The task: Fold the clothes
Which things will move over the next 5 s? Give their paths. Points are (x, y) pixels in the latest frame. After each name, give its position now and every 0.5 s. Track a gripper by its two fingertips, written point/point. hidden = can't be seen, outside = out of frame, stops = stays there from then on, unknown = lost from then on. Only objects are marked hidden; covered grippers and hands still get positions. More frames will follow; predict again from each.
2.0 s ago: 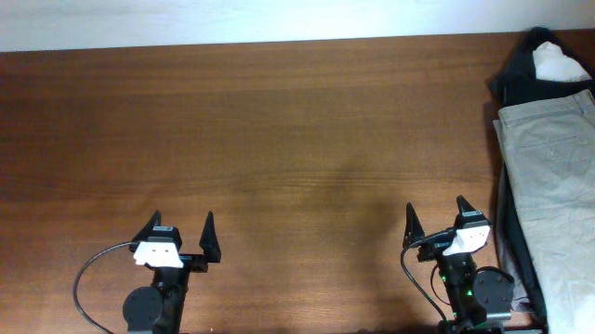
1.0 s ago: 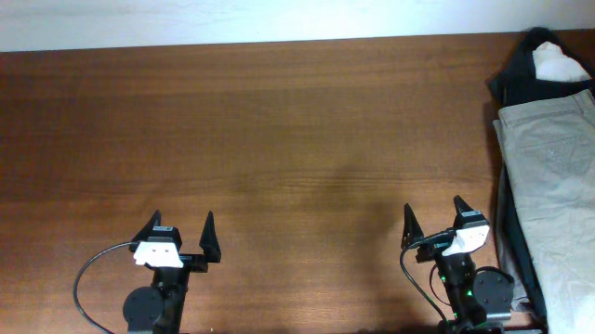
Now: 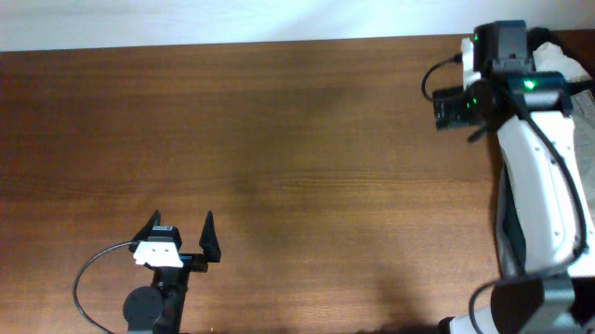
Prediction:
khaki shorts: (560, 206) (560, 206) (560, 206) (560, 206) (560, 206) (535, 194) (481, 168) (361, 169) (306, 173) stops
left gripper: (158, 211)/(211, 212) (158, 211)/(211, 212) (158, 211)/(211, 212) (158, 211)/(211, 212) (158, 211)/(211, 212) (158, 211)/(211, 212) (158, 211)/(211, 212) (158, 211)/(211, 212) (158, 211)/(211, 212) (157, 195)/(205, 197) (184, 150)/(197, 155)
right gripper: (439, 126)/(476, 127) (461, 133)/(498, 131) (478, 137)/(509, 132) (486, 134)/(507, 130) (492, 128)/(504, 126) (459, 115)/(465, 114) (381, 97)/(387, 97) (250, 150)/(256, 156) (281, 133)/(311, 139) (363, 100)/(413, 109) (365, 104)/(416, 114)

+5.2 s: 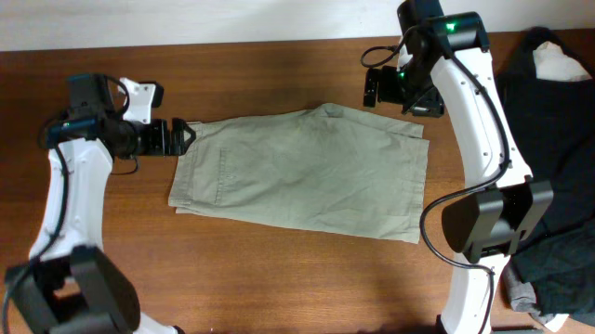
khaki shorts: (306, 173) (306, 173) (288, 162) (270, 152) (263, 148) (265, 152) (262, 155) (258, 154) (287, 149) (306, 153) (323, 158)
left gripper: (194, 132)/(194, 138) (196, 159)/(196, 164) (179, 163)/(178, 168) (161, 167)/(161, 171) (155, 169)/(154, 173) (158, 171)/(157, 174) (156, 163)/(155, 167) (155, 147)/(154, 151) (246, 110)/(245, 114) (302, 120)/(300, 125) (352, 132)/(347, 136)
right gripper: (366, 106)/(417, 116) (366, 108)/(418, 118) (363, 127)/(402, 135) (359, 147)/(387, 152) (355, 149)/(371, 152) (359, 158)/(369, 161) (366, 159)/(377, 163) (369, 147)/(385, 153) (367, 153)/(382, 158) (380, 153)/(396, 157) (397, 149)/(414, 154)

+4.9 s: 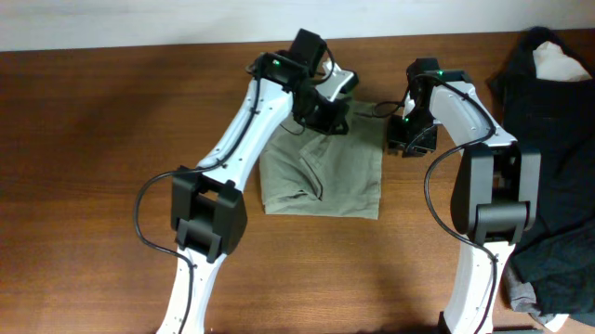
khaki shorts: (322, 157) (328, 159) (328, 156) (334, 159) (340, 161) (264, 138) (141, 121) (114, 111) (135, 86) (138, 91) (141, 96)
left gripper: (347, 128)/(345, 133) (351, 142)/(341, 145) (299, 143)/(295, 147) (277, 125)/(273, 129) (294, 140)/(277, 145) (222, 140)/(218, 144) (98, 151)/(96, 154) (83, 151)/(81, 154) (112, 128)/(110, 135) (120, 130)/(113, 155) (127, 133)/(117, 174)
right gripper: (390, 152)/(407, 157) (406, 148)/(422, 154) (371, 178)/(382, 180) (375, 147)/(404, 154) (379, 138)/(415, 146) (381, 139)/(416, 146) (382, 138)/(416, 144) (383, 138)/(417, 145) (382, 140)/(418, 147) (379, 138)/(420, 147) (377, 136)/(422, 146)

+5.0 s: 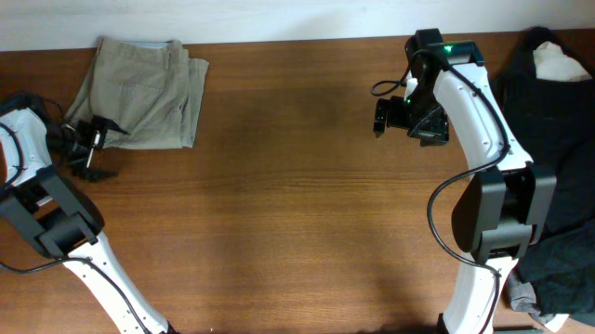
khaki shorts: (141, 96) (142, 96) (142, 96) (139, 96) (129, 98) (106, 102) (104, 99) (105, 100) (106, 101) (102, 95) (100, 92)
left gripper: (127, 133)/(117, 174) (98, 133)/(91, 141) (116, 71)/(113, 78) (125, 94)/(121, 100) (114, 100)/(109, 106) (94, 100)/(89, 107) (103, 98)/(98, 108) (118, 121)/(114, 137) (134, 144)/(130, 166) (143, 126)/(139, 142) (136, 126)/(131, 134)
right gripper: (377, 136)/(422, 146) (377, 136)/(422, 145) (377, 142)/(423, 149) (379, 147)/(424, 154) (379, 149)/(425, 156) stops

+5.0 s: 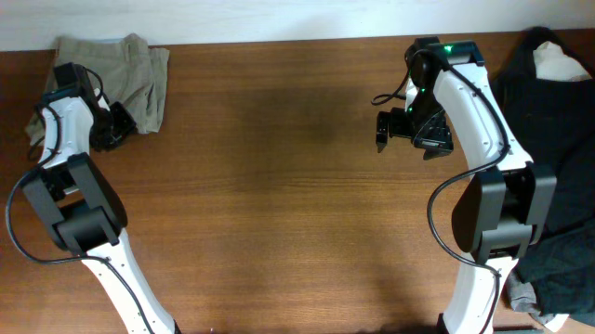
left gripper: (136, 126)/(131, 134) (129, 116)/(128, 124) (123, 105)/(125, 114) (188, 136)/(195, 163) (191, 137)/(199, 167) (191, 137)/(199, 167) (191, 137)/(199, 167) (191, 137)/(199, 167) (191, 137)/(199, 167) (179, 175)/(204, 190) (167, 205)/(208, 209)
right gripper: (378, 152)/(424, 159) (405, 193)/(443, 198) (431, 235)/(462, 238) (434, 227)/(453, 240) (431, 213)/(450, 226) (435, 196)/(478, 205) (432, 192)/(484, 196) (423, 196)/(474, 197) (414, 200)/(464, 197) stops

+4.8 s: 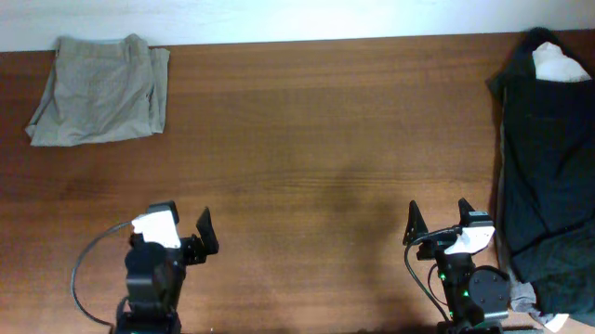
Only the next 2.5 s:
left gripper: (171, 203)/(207, 208) (160, 207)/(209, 210) stops

